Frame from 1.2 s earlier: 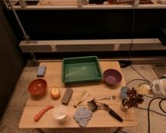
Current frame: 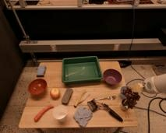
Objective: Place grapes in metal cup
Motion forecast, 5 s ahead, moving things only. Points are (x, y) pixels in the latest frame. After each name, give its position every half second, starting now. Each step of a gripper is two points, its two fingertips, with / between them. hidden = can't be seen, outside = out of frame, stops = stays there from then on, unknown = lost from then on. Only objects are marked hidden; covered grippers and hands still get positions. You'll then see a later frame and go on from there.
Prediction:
bunch of dark red grapes: (130, 98) (129, 96) (129, 96) (129, 97) (129, 98) (128, 99) (128, 100) (128, 100) (127, 101) (125, 101) (125, 101)
robot's right gripper: (133, 90)/(132, 90) (132, 87)/(131, 87) (132, 88)/(131, 89) (132, 90)/(131, 90) (132, 91)/(131, 91) (131, 92)/(130, 92) (131, 94)/(130, 94) (131, 94)/(130, 94) (130, 96)/(129, 96) (128, 99)/(127, 99) (132, 98)/(126, 99)

